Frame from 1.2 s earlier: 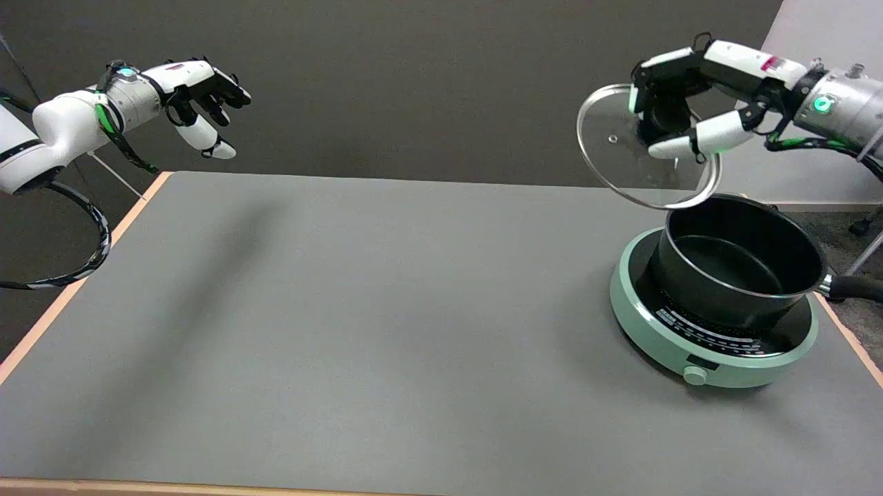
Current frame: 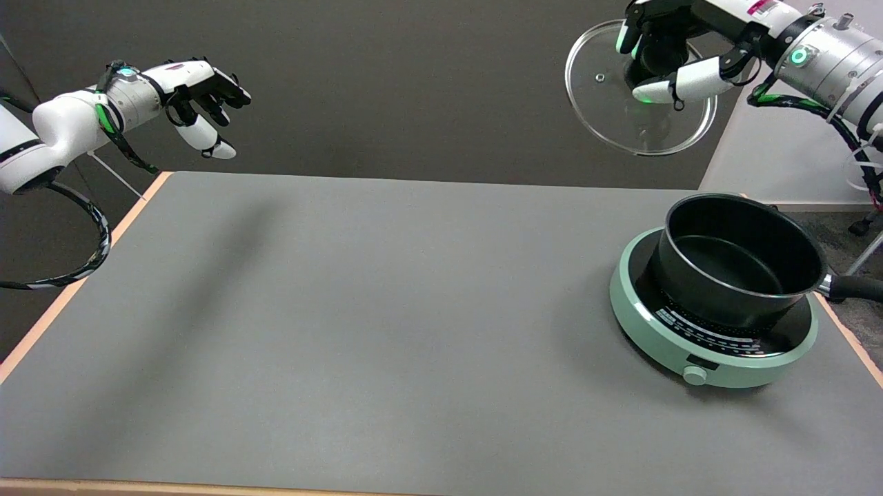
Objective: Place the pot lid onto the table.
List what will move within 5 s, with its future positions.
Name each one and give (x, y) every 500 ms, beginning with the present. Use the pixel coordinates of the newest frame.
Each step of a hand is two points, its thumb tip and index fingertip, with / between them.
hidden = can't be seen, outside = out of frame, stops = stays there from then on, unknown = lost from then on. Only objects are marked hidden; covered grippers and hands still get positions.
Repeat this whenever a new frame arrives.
glass pot lid with black knob: (642, 87) (638, 85) (614, 85) (556, 100) (513, 120) (498, 152) (497, 200) (492, 231) (491, 245) (503, 246) (530, 237)
right robot hand: (636, 94)/(632, 63) (633, 92)/(628, 63) (610, 92)/(606, 65) (553, 106)/(544, 79) (510, 125)/(499, 99) (494, 155)/(482, 132) (491, 201)/(479, 182) (487, 231)/(475, 214) (486, 245)/(474, 228) (498, 244)/(487, 227) (523, 235)/(515, 218)

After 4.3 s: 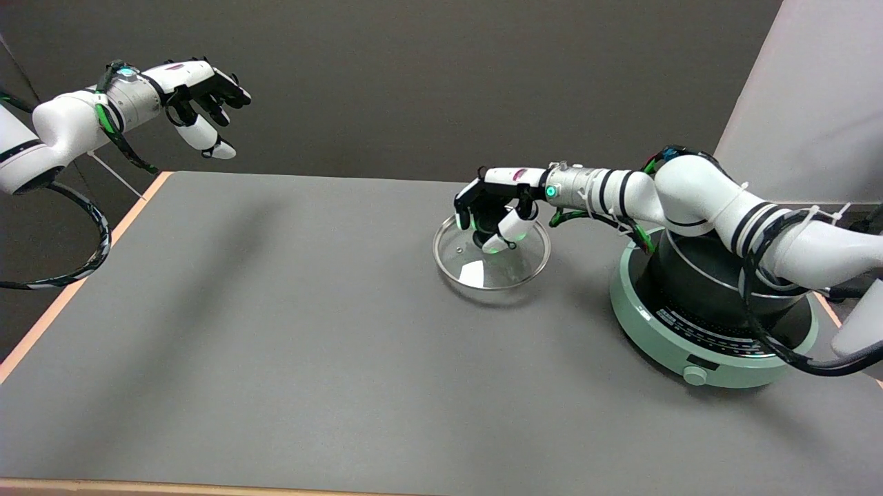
glass pot lid with black knob: (491, 249) (517, 241) (543, 233) (564, 226) stops
right robot hand: (486, 248)/(475, 231) (511, 239)/(502, 222) (537, 231)/(529, 213) (557, 222)/(550, 205) (562, 221)/(553, 204) (561, 222)/(546, 202) (553, 211)/(533, 179) (537, 174)/(517, 126) (531, 128)/(511, 70) (581, 113)/(560, 22) (664, 145)/(632, 0)

